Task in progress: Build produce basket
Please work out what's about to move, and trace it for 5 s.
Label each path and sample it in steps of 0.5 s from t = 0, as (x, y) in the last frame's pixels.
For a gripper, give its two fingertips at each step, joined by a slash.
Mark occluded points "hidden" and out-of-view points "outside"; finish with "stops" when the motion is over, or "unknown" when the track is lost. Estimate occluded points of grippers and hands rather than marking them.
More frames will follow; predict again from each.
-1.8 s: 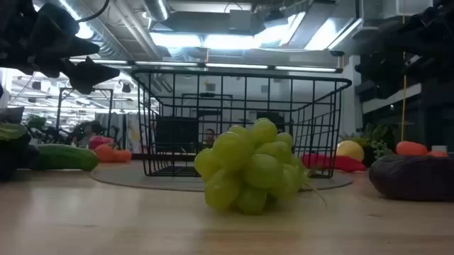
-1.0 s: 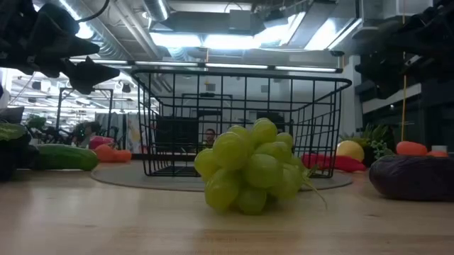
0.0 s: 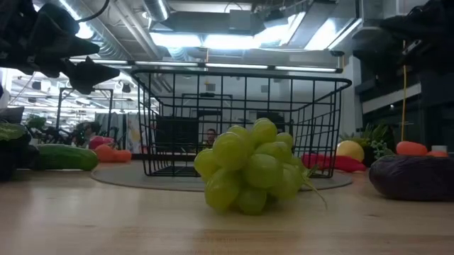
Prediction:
robot's left gripper: (117, 72)/(98, 50) (117, 72)/(98, 49) (121, 50)/(102, 24) outside outside outside (114, 7)/outside (115, 9)/outside (116, 11)/outside (117, 15)/outside (117, 15)/outside
robot's right gripper: (375, 34)/(351, 61) (360, 54)/(346, 78) (352, 39)/(344, 60) (351, 3)/(346, 25) (373, 90)/(385, 96) (384, 132)/(387, 129) (397, 157)/(397, 148) (414, 160)/(423, 149) (425, 177)/(435, 165) stops

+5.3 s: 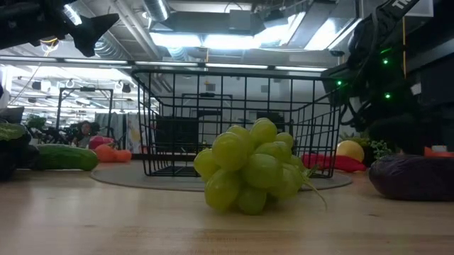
tomato cluster on vine: (415, 151) (390, 140) (315, 84) (273, 56) (239, 42) (220, 143) (217, 157) stops
robot's left gripper: (117, 15)/outside (118, 18)/outside (118, 18)/outside (118, 18)/outside (118, 18)/outside (120, 24)/outside stops
robot's right gripper: (416, 177)/(421, 171) (382, 149)/(385, 145) (312, 85)/(315, 84) (252, 19)/(248, 30) (239, 28)/(236, 41) (244, 20)/(240, 37) (304, 21)/(304, 29) (319, 26)/(329, 25) (335, 62)/(347, 56) (334, 77)/(343, 69) (345, 94)/(349, 91)

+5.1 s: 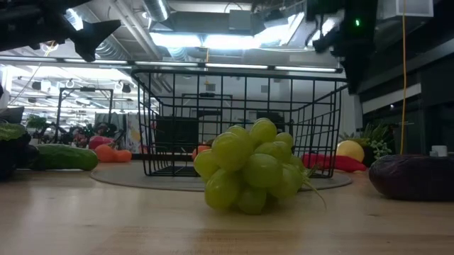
robot's right gripper: (350, 103)/(353, 100) (347, 141)/(353, 138) (331, 148)/(336, 144) (338, 178)/(343, 174) (340, 178)/(348, 175) (364, 171)/(364, 171) (358, 131)/(358, 130) (331, 110)/(332, 109) (334, 131)/(330, 130) (327, 158)/(321, 154) (332, 175)/(326, 170)

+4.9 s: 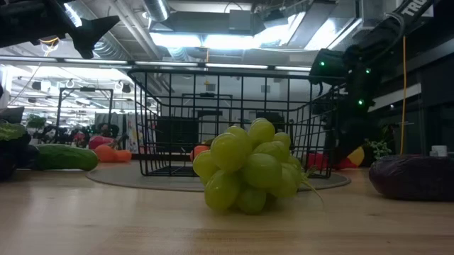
long red chili pepper: (329, 161) (330, 161) (303, 94) (260, 11) (248, 11) (265, 16) (266, 31) (258, 33) hidden hidden hidden
robot's left gripper: (118, 17)/outside (119, 21)/outside (119, 21)/outside (119, 21)/outside (119, 21)/outside (119, 21)/outside (119, 22)/outside (120, 24)/outside (120, 24)/outside (120, 24)/outside (118, 2)/outside
robot's right gripper: (327, 172)/(322, 166) (331, 173)/(331, 173) (306, 102)/(308, 101) (258, 18)/(259, 19) (246, 20)/(246, 22) (269, 29)/(269, 31) (265, 47)/(267, 50) (256, 41)/(258, 46) (251, 29)/(255, 40) (289, 52)/(298, 52) (288, 68)/(297, 71)

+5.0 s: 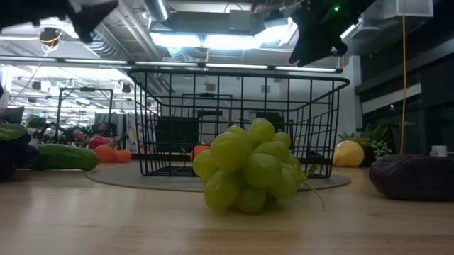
tomato cluster on vine: (113, 153) (113, 153) (113, 153) (113, 153) (113, 153) (113, 153) (113, 153) (113, 153) (118, 151) (127, 148) (136, 145)
robot's left gripper: (118, 2)/outside (123, 42)/(139, 31) (108, 77)/(128, 75) (119, 95)/(138, 95) (120, 112)/(140, 112) (119, 119)/(140, 119) (120, 133)/(141, 136) (116, 143)/(134, 146) (116, 143)/(128, 146) (120, 143)/(126, 144) (143, 133)/(143, 133)
robot's right gripper: (288, 68)/(297, 71) (287, 65)/(295, 68) (286, 65)/(295, 68) (287, 66)/(295, 68) (291, 70)/(299, 72) (291, 70)/(299, 72) (291, 70)/(299, 72) (295, 75)/(303, 76) (297, 76)/(305, 78) (299, 78)/(307, 79) (303, 82)/(311, 82)

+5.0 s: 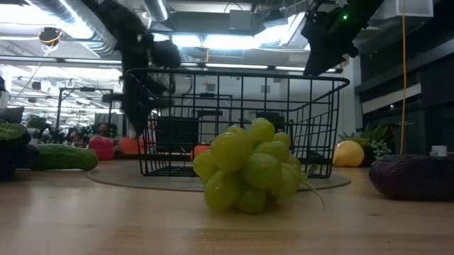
tomato cluster on vine: (136, 145) (207, 40) (235, 1) (238, 6) (239, 5) (240, 6) (242, 1) (241, 1) (241, 5) (256, 38) (272, 129)
robot's left gripper: (143, 133)/(143, 133) (207, 29)/(207, 29) outside outside outside outside outside outside outside outside outside
robot's right gripper: (303, 82)/(311, 82) (303, 81)/(311, 83) (299, 79)/(307, 81) (275, 16)/(270, 28) outside (257, 0)/(250, 18) (254, 6)/(247, 22) (252, 9)/(248, 19) (253, 14)/(251, 22) (264, 34)/(262, 44) (269, 44)/(268, 58)

